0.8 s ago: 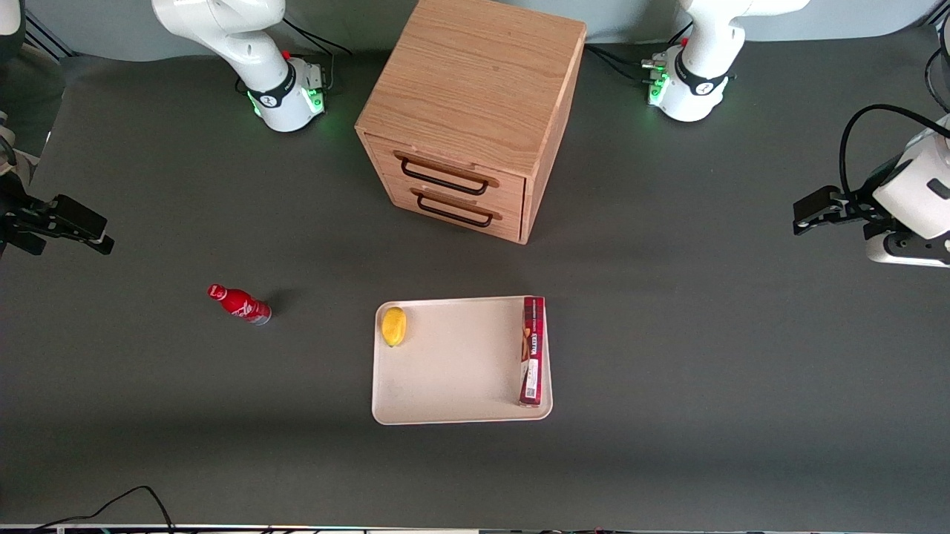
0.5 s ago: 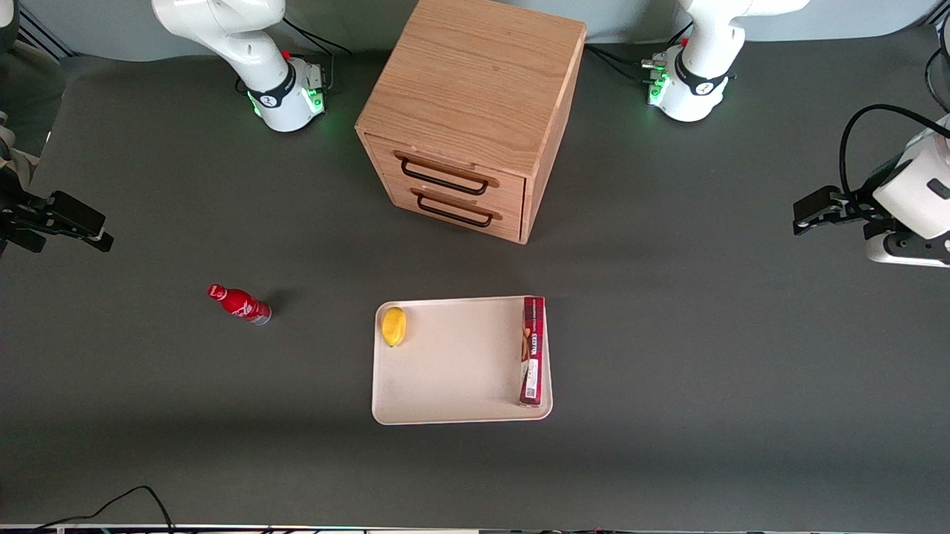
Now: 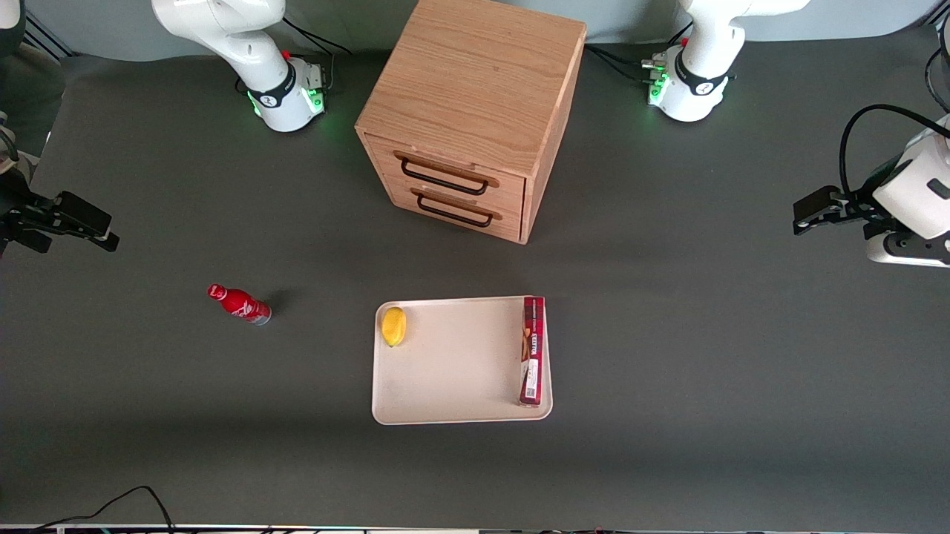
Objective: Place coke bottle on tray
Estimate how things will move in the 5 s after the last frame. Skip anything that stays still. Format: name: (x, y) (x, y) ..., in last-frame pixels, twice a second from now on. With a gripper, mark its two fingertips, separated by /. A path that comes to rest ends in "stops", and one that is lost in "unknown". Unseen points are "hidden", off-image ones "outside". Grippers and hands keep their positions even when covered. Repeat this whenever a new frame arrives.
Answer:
red coke bottle: (242, 306) (242, 306) (242, 306) (242, 306) (242, 306) (242, 306) (242, 306) (242, 306) (225, 295) (172, 258) (141, 229)
gripper: (52, 247)/(114, 246) (84, 255)/(141, 253) (141, 272)/(190, 269) (174, 278)/(218, 273) (186, 287)/(228, 282) (196, 298)/(235, 293) (205, 301)/(231, 297) (213, 301)/(227, 299) (193, 292)/(208, 290) (124, 253)/(141, 252) (76, 216)/(96, 216)

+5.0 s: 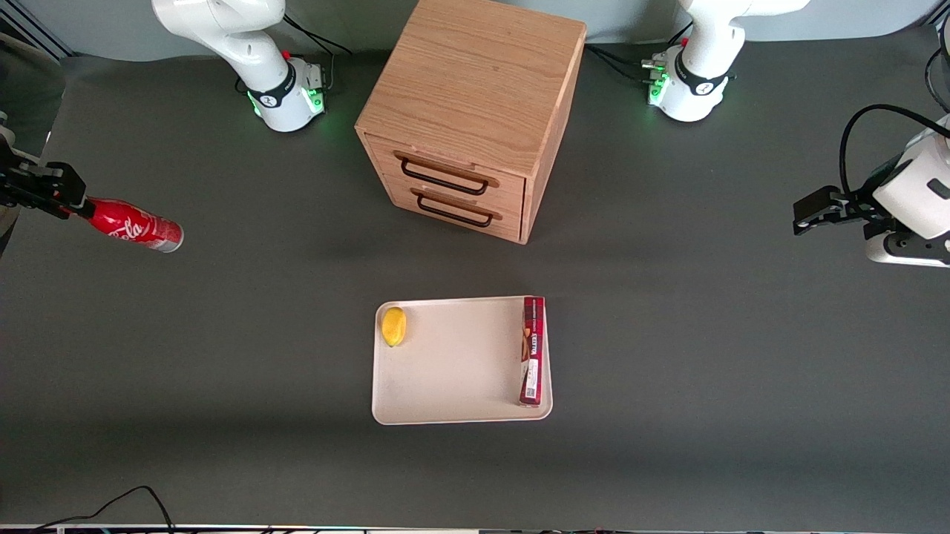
red coke bottle: (134, 225) (238, 280) (347, 341) (380, 375) (388, 387) (391, 395) stops
gripper: (74, 214)/(94, 214) (196, 275)/(216, 276) (312, 333)/(330, 332) (360, 370)/(377, 369) (364, 389)/(380, 387) (371, 396)/(387, 394) (355, 399)/(400, 395) (286, 362)/(338, 361) (148, 286)/(202, 287) (96, 221)/(151, 222) (65, 196)/(119, 197)

